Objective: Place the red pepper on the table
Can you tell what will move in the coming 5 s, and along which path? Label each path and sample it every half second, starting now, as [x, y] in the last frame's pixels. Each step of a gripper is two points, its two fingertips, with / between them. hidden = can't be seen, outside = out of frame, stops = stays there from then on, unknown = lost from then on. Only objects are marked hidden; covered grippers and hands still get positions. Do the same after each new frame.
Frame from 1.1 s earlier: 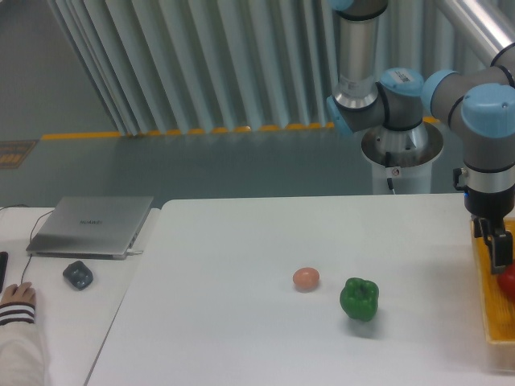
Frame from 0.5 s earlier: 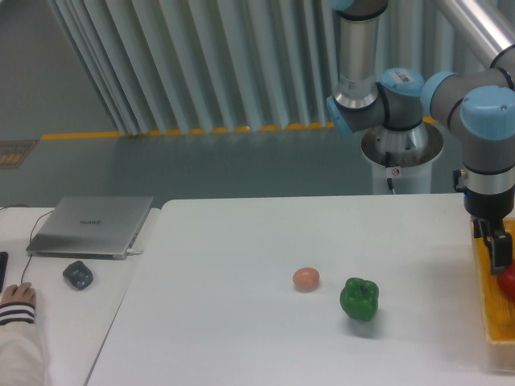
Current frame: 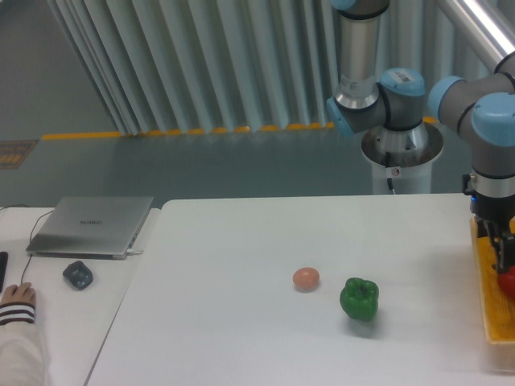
red bell pepper: [513, 281] [513, 281] [513, 281] [513, 281] [513, 281] [513, 281] [513, 281] [513, 281] [513, 281] [513, 273] [512, 265]
gripper: [500, 269]/[482, 236] outside/[507, 235] outside outside outside outside outside outside outside outside outside

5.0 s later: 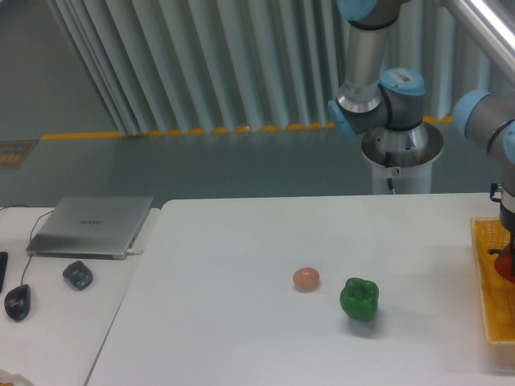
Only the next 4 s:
red bell pepper: [512, 265] [494, 265] [465, 272] [436, 280] [418, 293] [412, 313] [412, 323] [407, 327] [405, 327]
gripper: outside [500, 267]/[498, 251] [470, 266]/[465, 251] [434, 274]/[426, 261] [414, 297]/[403, 285] [414, 313]/[400, 302] [418, 326]/[402, 315] [417, 328]/[399, 314] [429, 330]/[394, 305]

